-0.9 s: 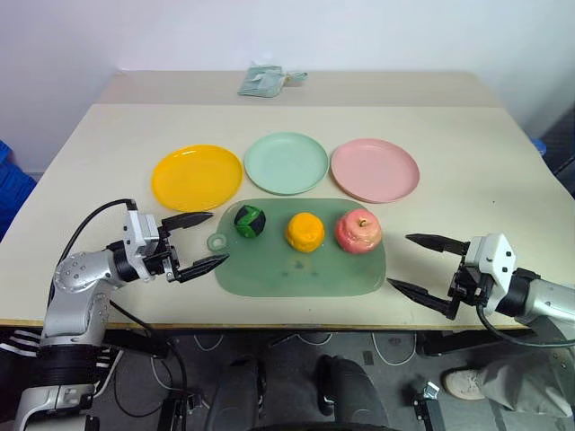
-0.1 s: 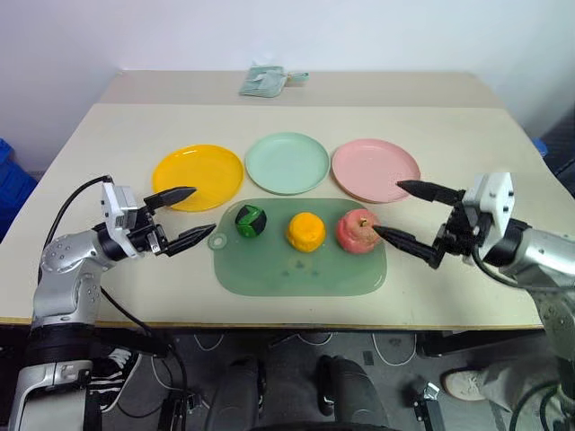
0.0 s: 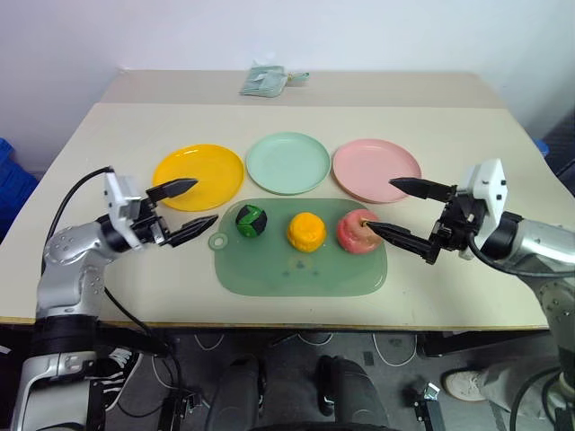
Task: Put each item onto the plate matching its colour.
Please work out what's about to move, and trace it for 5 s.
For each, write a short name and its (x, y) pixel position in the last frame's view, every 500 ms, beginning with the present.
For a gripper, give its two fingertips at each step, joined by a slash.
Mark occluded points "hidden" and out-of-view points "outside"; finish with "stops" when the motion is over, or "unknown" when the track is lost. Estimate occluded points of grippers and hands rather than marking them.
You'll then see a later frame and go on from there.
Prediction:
green and black toy vegetable: (250, 221) (249, 221) (252, 220) (266, 183) (285, 157) (289, 166) (284, 172) (282, 172) (282, 172) hidden (282, 172)
yellow-orange fruit: (305, 232) (305, 232) (305, 232) (305, 232) (308, 232) (310, 232) (308, 232) (306, 230) (305, 225) (294, 196) (187, 147)
left gripper: (199, 181)/(219, 215) (231, 191)/(247, 223) (253, 200)/(266, 227) (264, 168)/(280, 187) (282, 145)/(301, 156) (284, 140)/(310, 152) (296, 163)/(311, 188) (312, 190)/(317, 223) (310, 196)/(317, 226) (293, 177)/(308, 199) (172, 139)/(204, 137)
right gripper: (389, 181)/(364, 222) (379, 174)/(354, 217) (374, 170)/(349, 215) (374, 168)/(348, 213) (386, 165)/(356, 201) (393, 164)/(361, 194) (392, 166)/(360, 197) (386, 174)/(358, 209) (377, 187)/(353, 229) (374, 185)/(350, 230) (394, 144)/(360, 181)

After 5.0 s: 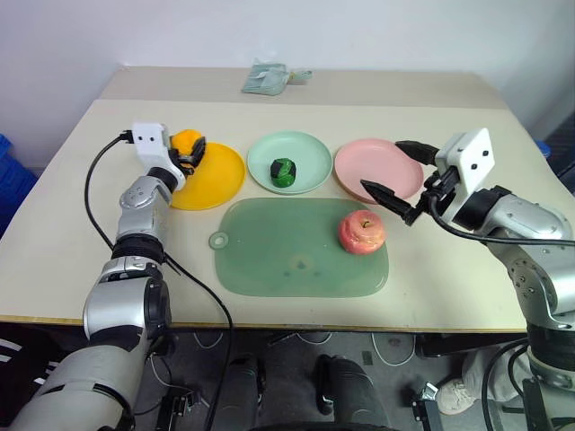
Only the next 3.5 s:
yellow-orange fruit: (187, 147) (207, 168) stops
pink-red apple: (362, 232) (358, 231) (353, 230) (355, 228) (379, 164) (388, 164) (392, 169) (395, 169)
left gripper: (172, 139)/(204, 137) (163, 134)/(200, 132) (222, 136)/(238, 163) (234, 179)/(240, 214) (233, 149)/(249, 181) (233, 143)/(254, 173) (234, 163)/(250, 195) (236, 187)/(245, 225)
right gripper: (394, 144)/(360, 181) (387, 147)/(354, 185) (375, 181)/(349, 217) (361, 203)/(338, 232) (389, 146)/(363, 165) (394, 144)/(367, 152) (396, 160)/(367, 183) (387, 199)/(369, 243)

